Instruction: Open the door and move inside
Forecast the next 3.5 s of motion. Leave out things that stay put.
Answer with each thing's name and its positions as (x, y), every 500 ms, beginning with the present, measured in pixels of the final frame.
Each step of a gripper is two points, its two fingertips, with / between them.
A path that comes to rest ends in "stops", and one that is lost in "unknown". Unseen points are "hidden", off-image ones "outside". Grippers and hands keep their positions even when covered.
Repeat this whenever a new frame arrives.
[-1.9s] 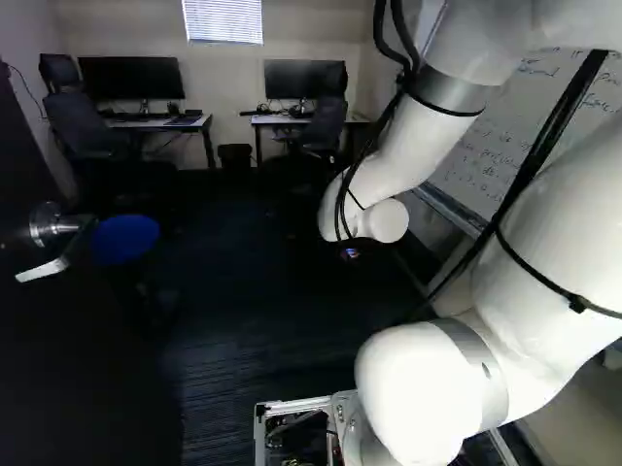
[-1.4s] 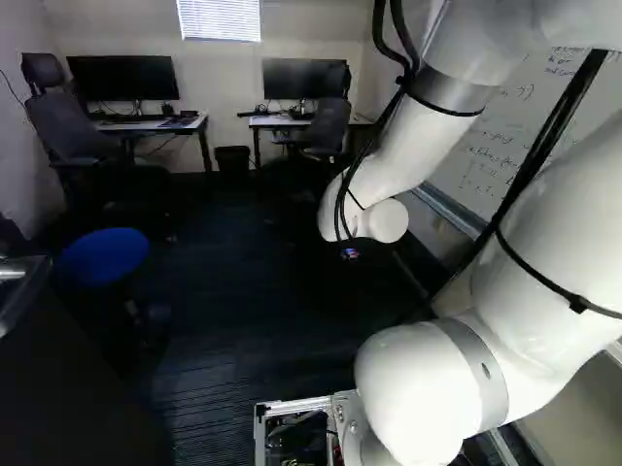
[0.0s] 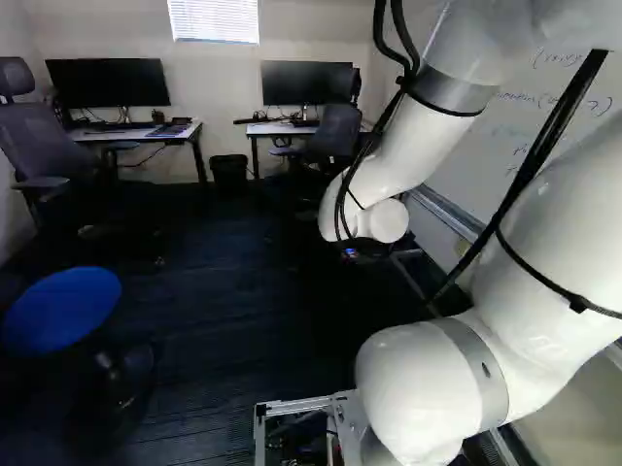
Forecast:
robot's right gripper: (304, 199)/(342, 202) (304, 199)/(342, 202) (304, 199)/(342, 202) (307, 201)/(346, 203) (315, 206)/(355, 206) (321, 210)/(363, 209) stops

